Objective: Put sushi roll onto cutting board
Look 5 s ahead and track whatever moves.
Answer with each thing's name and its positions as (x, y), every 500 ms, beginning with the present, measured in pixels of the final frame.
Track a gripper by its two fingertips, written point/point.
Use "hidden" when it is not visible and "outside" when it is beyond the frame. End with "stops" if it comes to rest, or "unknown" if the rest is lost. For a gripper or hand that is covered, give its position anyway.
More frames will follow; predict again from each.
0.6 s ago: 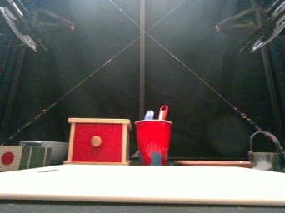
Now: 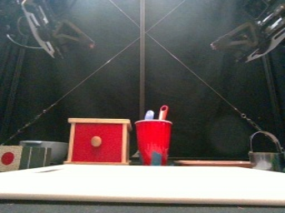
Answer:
toy sushi roll: (25, 158) (25, 158) (25, 158) (25, 158) (23, 158) (20, 158) (22, 146) (60, 129) (114, 126) (142, 140) (164, 158)
left gripper: (92, 47)/(93, 44) (69, 77)/(71, 75) (46, 107)/(49, 106) (27, 134)/(32, 133) (19, 147)/(37, 149) (11, 161)/(41, 164) (12, 149)/(35, 149) (49, 134)/(73, 130) (102, 133)/(130, 125) (125, 141)/(159, 130) (141, 151)/(182, 137)
right gripper: (212, 48)/(212, 45) (214, 53)/(213, 50) (216, 57)/(214, 55) (217, 62)/(216, 59) (218, 65)/(217, 62) (219, 68)/(217, 65) (219, 70)/(218, 67) (220, 72)/(219, 69) (221, 75)/(220, 72) (224, 79)/(222, 76) (226, 83)/(224, 80)

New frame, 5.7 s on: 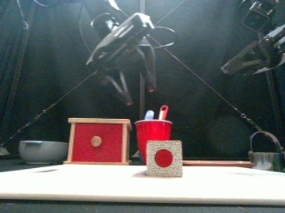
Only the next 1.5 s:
left gripper: (130, 104)/(151, 91) (109, 72)/(113, 59) (94, 58)/(89, 44) (90, 57)/(82, 45)
right gripper: (224, 72)/(222, 69) (220, 56)/(218, 53) stops

